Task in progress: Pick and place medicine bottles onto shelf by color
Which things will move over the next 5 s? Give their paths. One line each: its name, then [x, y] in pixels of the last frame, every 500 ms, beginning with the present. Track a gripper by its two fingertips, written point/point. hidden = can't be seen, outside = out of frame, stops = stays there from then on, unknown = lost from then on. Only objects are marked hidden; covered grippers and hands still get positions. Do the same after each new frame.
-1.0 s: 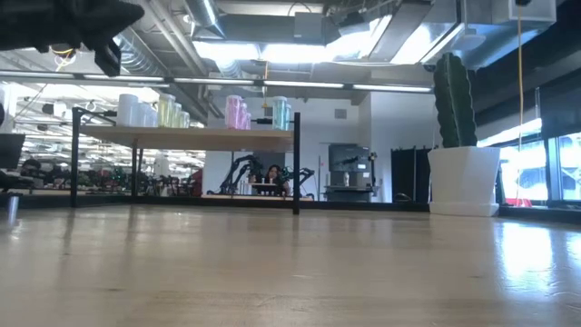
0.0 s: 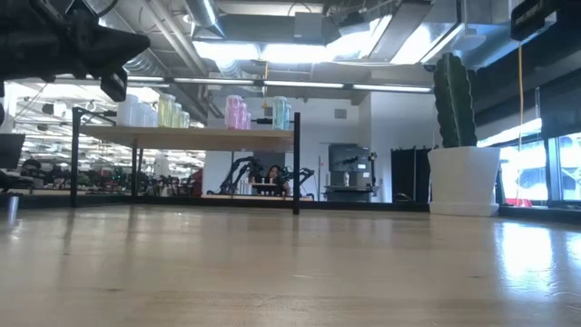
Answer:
robot's left gripper: [148, 41]/[148, 41] [148, 60]/[148, 60] [147, 75]/[147, 75] stops
robot's right gripper: outside outside [501, 38]/[500, 39] [486, 57]/[485, 58] stops

